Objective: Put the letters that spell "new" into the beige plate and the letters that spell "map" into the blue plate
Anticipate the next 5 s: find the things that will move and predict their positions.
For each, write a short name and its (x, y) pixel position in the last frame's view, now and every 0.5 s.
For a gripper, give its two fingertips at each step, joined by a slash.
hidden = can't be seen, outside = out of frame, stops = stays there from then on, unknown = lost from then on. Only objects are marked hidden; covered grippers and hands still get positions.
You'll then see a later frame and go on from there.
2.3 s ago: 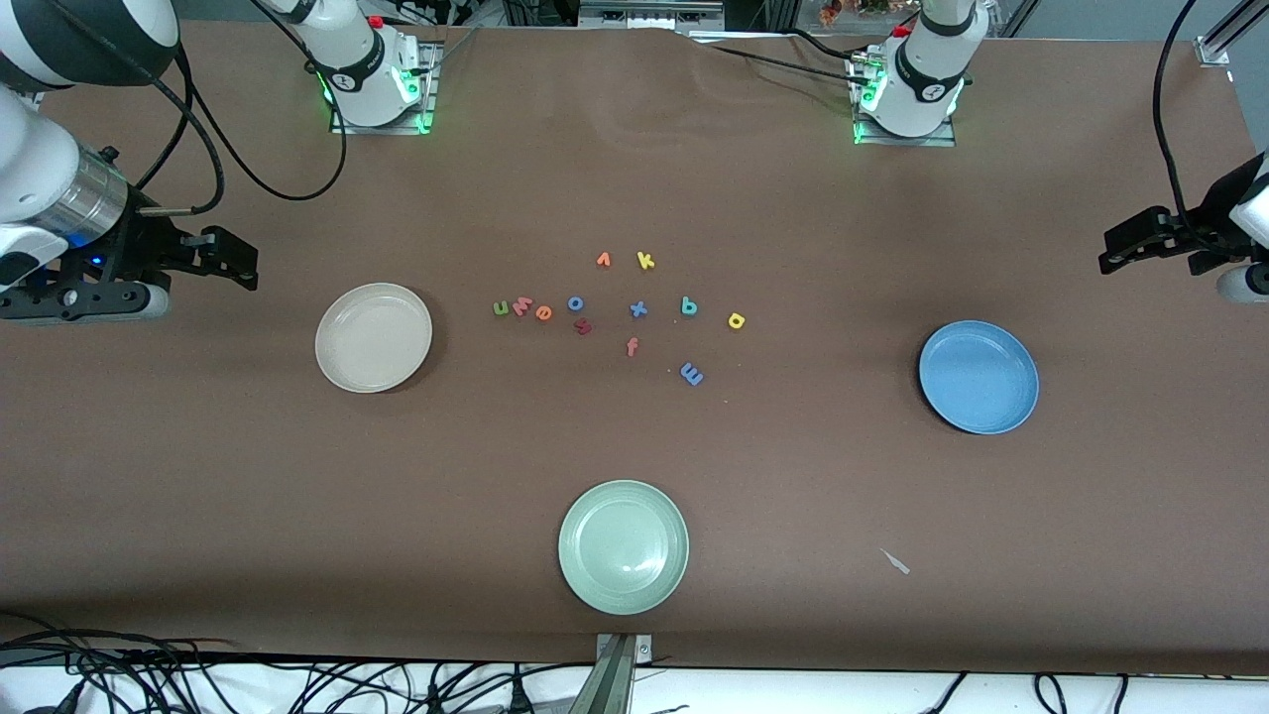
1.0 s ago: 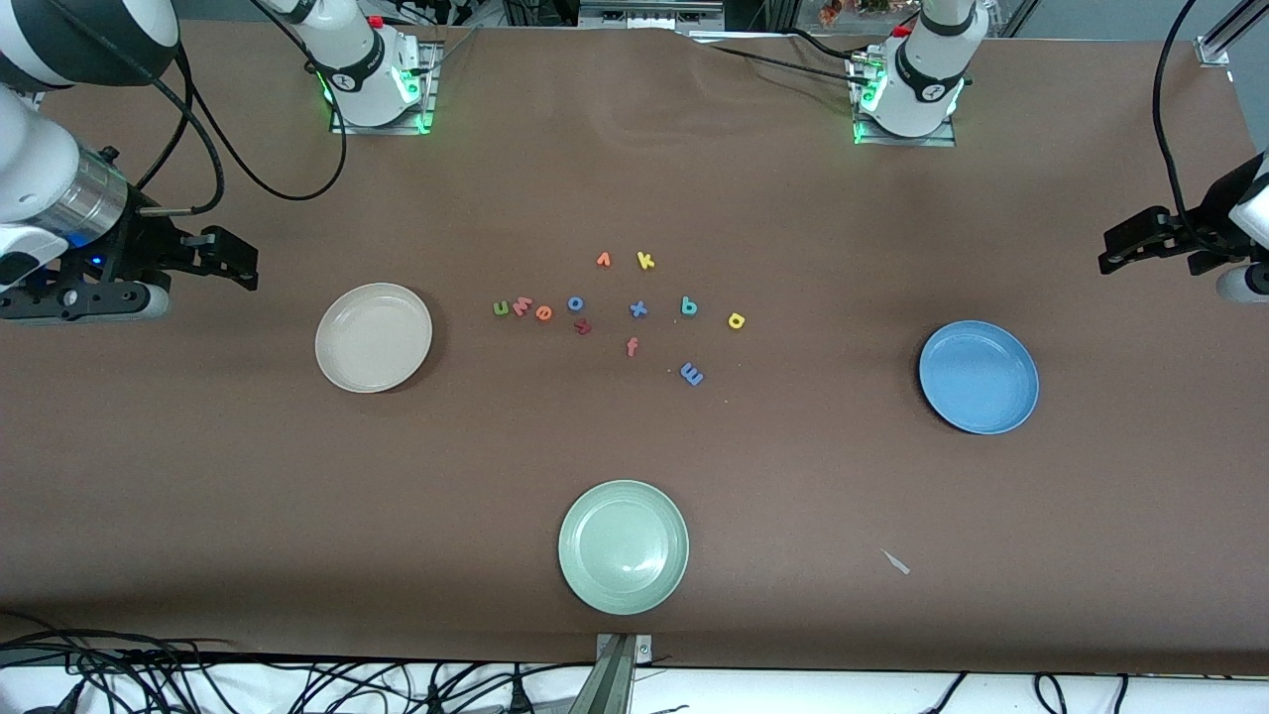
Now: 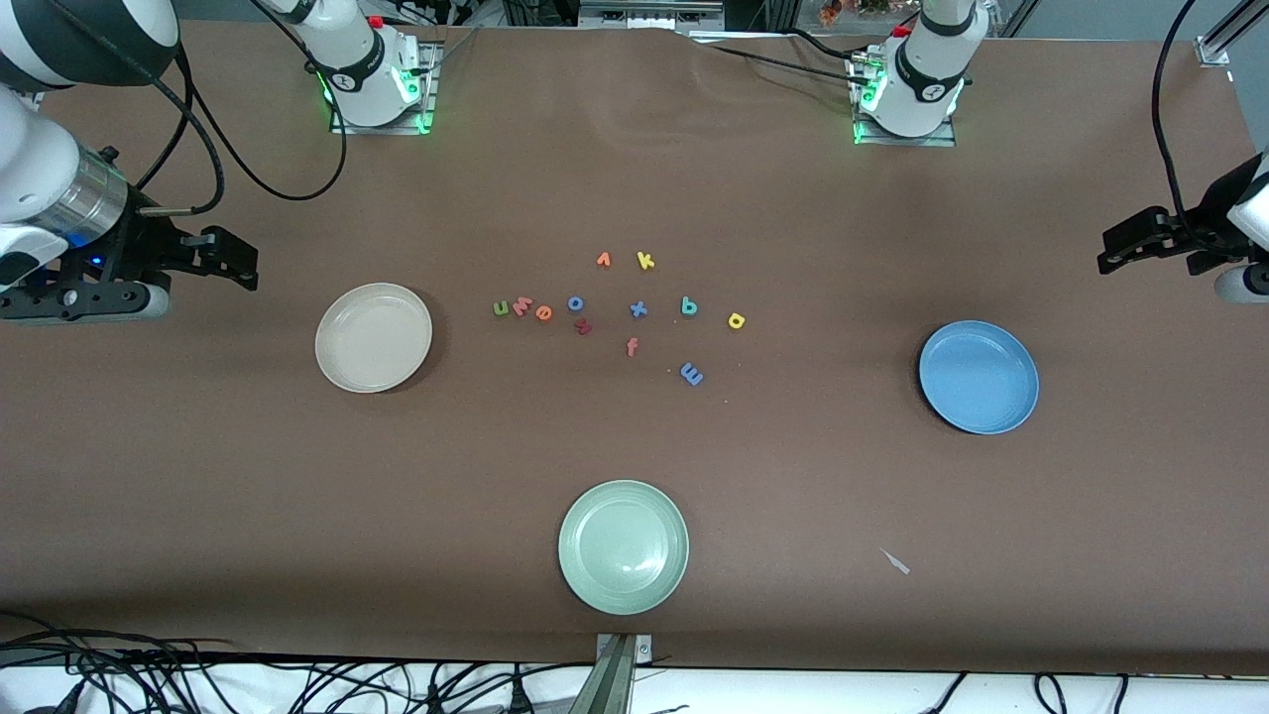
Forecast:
robot's left gripper: (1100, 267)/(1183, 267) (1100, 267)/(1183, 267) (1099, 267)/(1182, 267) (1099, 267)/(1182, 267) (1088, 271)/(1169, 268) (948, 322)/(1018, 302) (804, 384)/(856, 351) (739, 404)/(782, 370) (680, 397)/(720, 365) (666, 382)/(705, 353) (669, 378)/(701, 353)
robot's right gripper: (172, 286)/(251, 282) (172, 286)/(251, 283) (173, 288)/(252, 284) (176, 291)/(255, 286) (181, 293)/(259, 289) (218, 325)/(289, 322) (255, 310)/(327, 300) (313, 315)/(382, 305) (398, 310)/(458, 301) (454, 305)/(506, 294) (466, 314)/(514, 301)

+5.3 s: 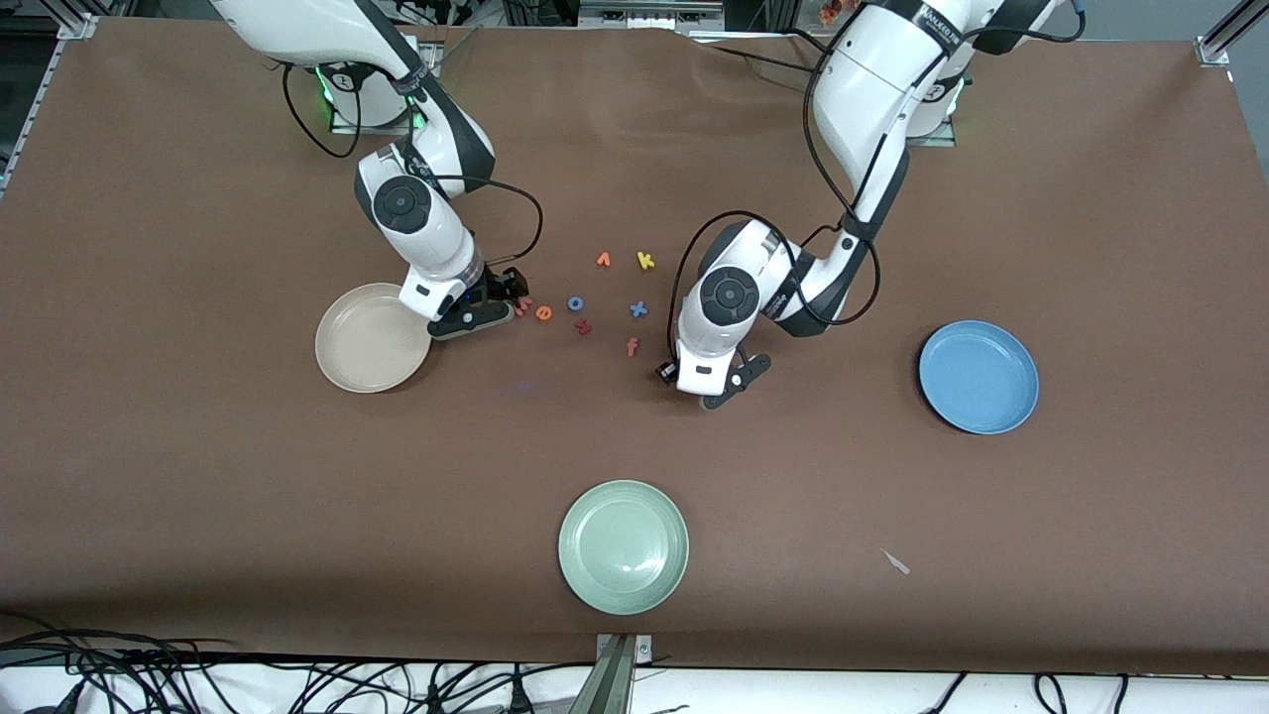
robot's left gripper: (673, 375)/(699, 356) (678, 375)/(697, 361) (683, 374)/(697, 363) (693, 371)/(705, 362) (704, 370)/(717, 361) (760, 361)/(775, 354) (856, 370)/(873, 366) (952, 351)/(969, 348) (964, 353)/(982, 351) (925, 353)/(974, 352) (825, 339)/(878, 332)
robot's right gripper: (469, 317)/(515, 304) (464, 321)/(508, 309) (465, 320)/(508, 309) (467, 320)/(508, 309) (472, 321)/(504, 312) (478, 320)/(501, 314) (481, 320)/(500, 315) (477, 317)/(491, 313) (416, 323)/(431, 318) (376, 332)/(400, 323) (448, 306)/(486, 296)

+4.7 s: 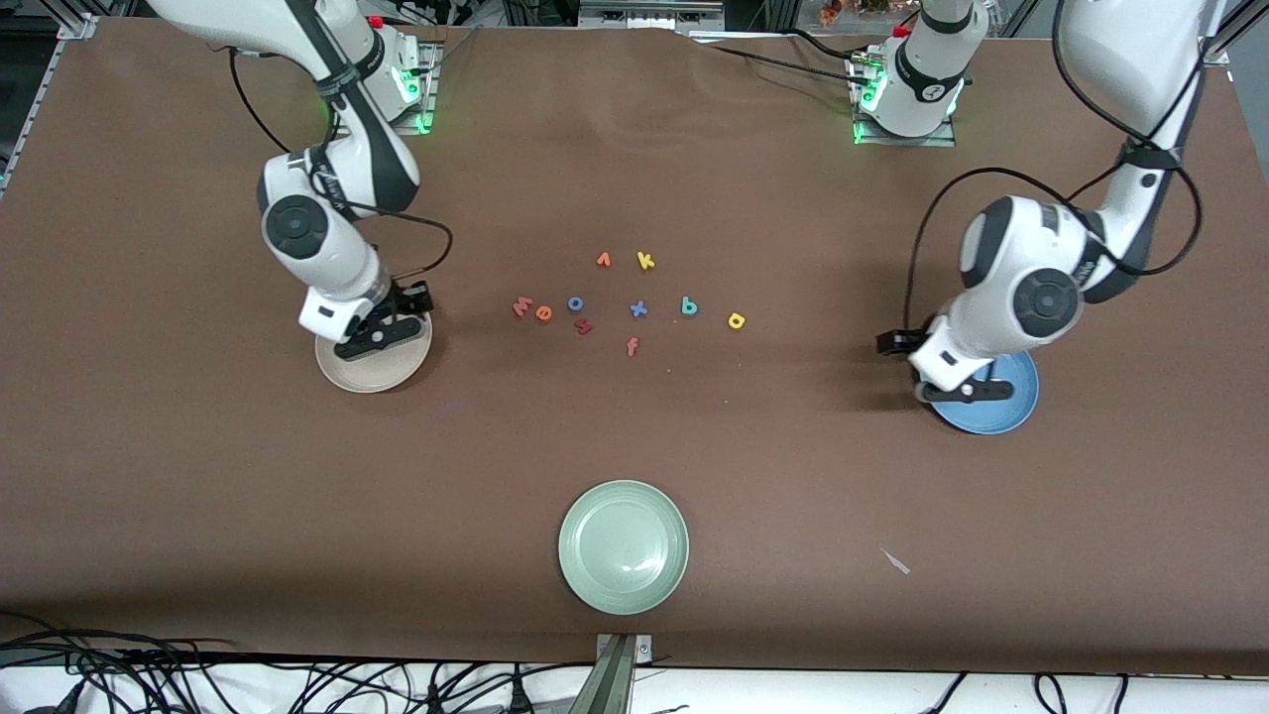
pink letter w: (521, 303) (521, 303) (521, 303) (521, 303) (521, 303) (521, 303) (521, 303) hidden hidden hidden (389, 355)
robot's left gripper: (887, 349)/(941, 348) (802, 336)/(853, 325) (752, 318)/(797, 298) (727, 321)/(766, 294) (718, 329)/(753, 300) (718, 325)/(744, 303) (723, 334)/(746, 314) (727, 333)/(745, 317) (728, 332)/(743, 319) (733, 331)/(743, 322) (741, 331)/(752, 322)
robot's right gripper: (387, 328)/(421, 317) (465, 304)/(504, 293) (499, 307)/(539, 290) (502, 303)/(541, 282) (501, 307)/(537, 284) (505, 313)/(539, 291) (514, 312)/(535, 299) (493, 326)/(512, 314) (419, 338)/(439, 325) (381, 340)/(409, 323) (439, 322)/(476, 308)

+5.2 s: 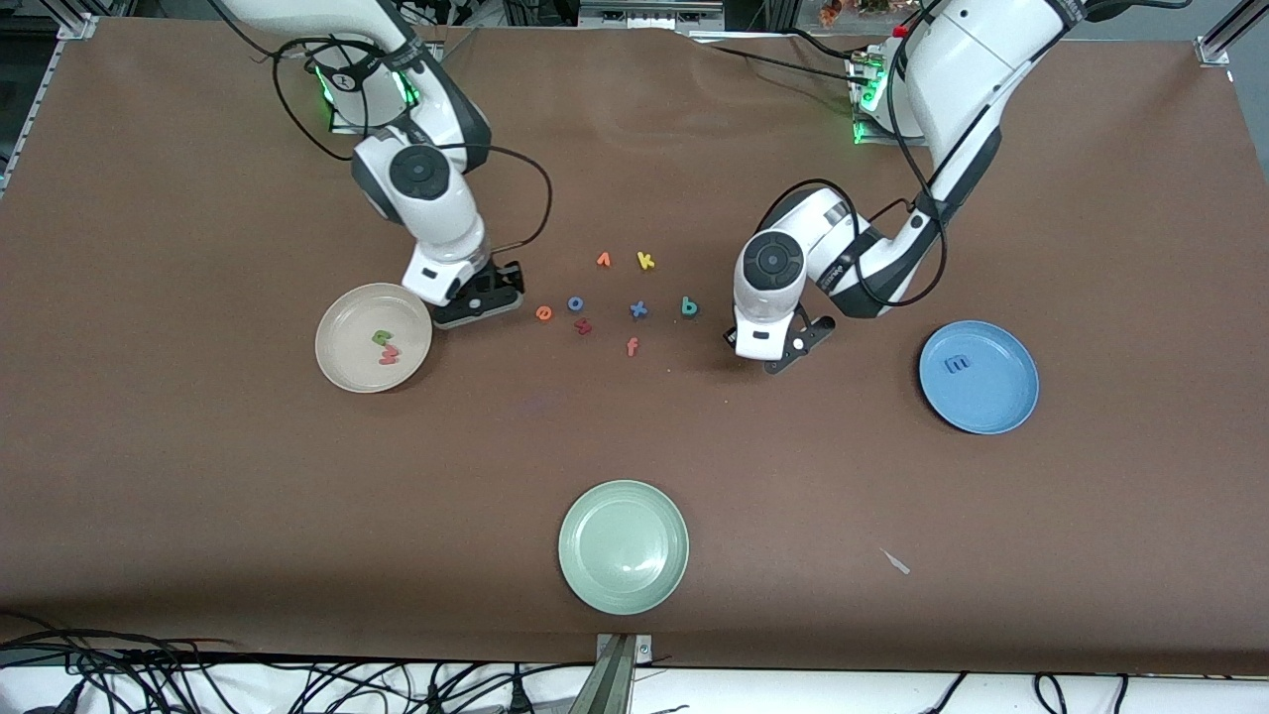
robot's left gripper: (753, 334)/(765, 325) (818, 360)/(833, 354) (911, 375)/(928, 373) (962, 363)/(981, 365) (928, 356)/(979, 365) (822, 343)/(876, 344) (741, 319)/(792, 316) (701, 305)/(750, 301) (680, 298)/(725, 295) (675, 302)/(717, 299) (676, 305)/(710, 302)
robot's right gripper: (472, 316)/(510, 305) (515, 316)/(552, 305) (536, 310)/(567, 299) (533, 313)/(563, 303) (523, 320)/(553, 309) (516, 321)/(546, 310) (522, 323)/(547, 313) (526, 323)/(547, 314) (529, 325)/(548, 317) (516, 336)/(530, 329) (424, 350)/(438, 342)

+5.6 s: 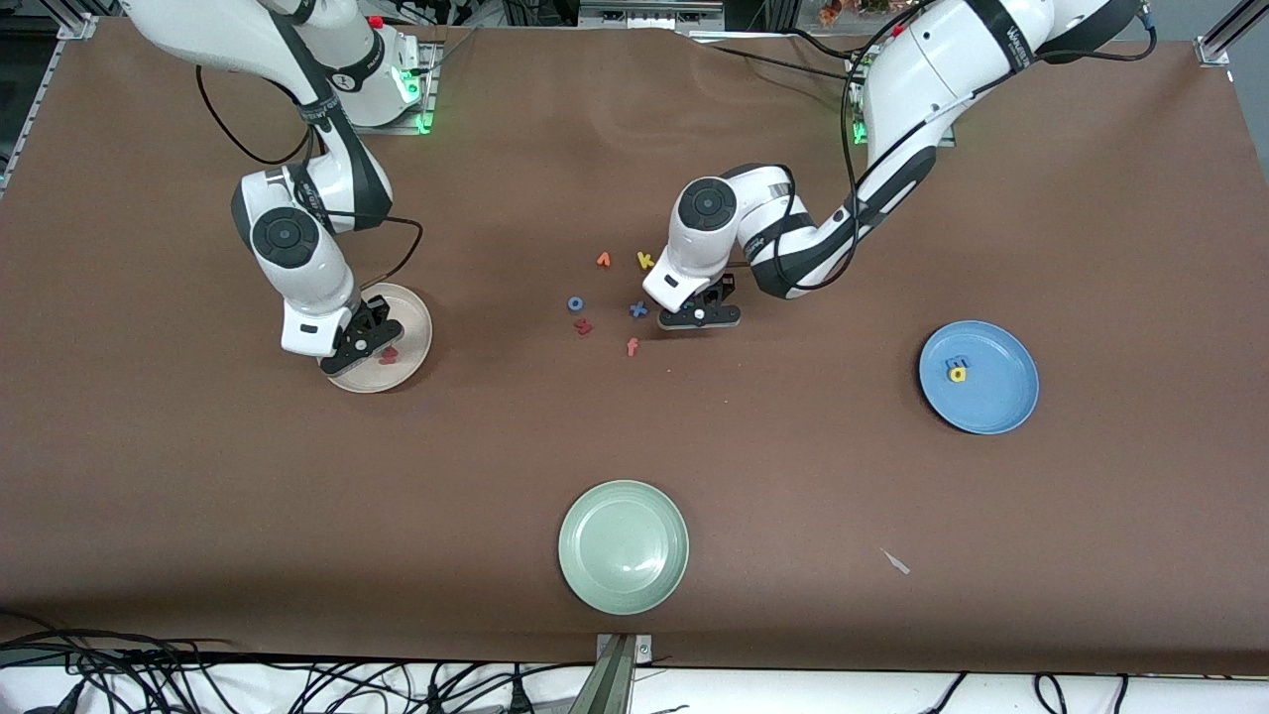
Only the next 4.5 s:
robot's left gripper: (673, 305)/(702, 304) (679, 309)/(705, 307) (680, 309)/(701, 307) (682, 308)/(697, 307) (704, 327)/(720, 324) (788, 355)/(805, 353) (891, 351)/(909, 353) (972, 357)/(990, 362) (973, 355)/(1019, 369) (1012, 349)/(1077, 363)
robot's right gripper: (349, 351)/(368, 340) (335, 349)/(386, 327) (289, 334)/(347, 314) (222, 296)/(290, 274) (170, 252)/(245, 230) (172, 249)/(247, 227) (137, 242)/(220, 223) (114, 238)/(201, 221) (125, 247)/(209, 231) (142, 247)/(220, 235)

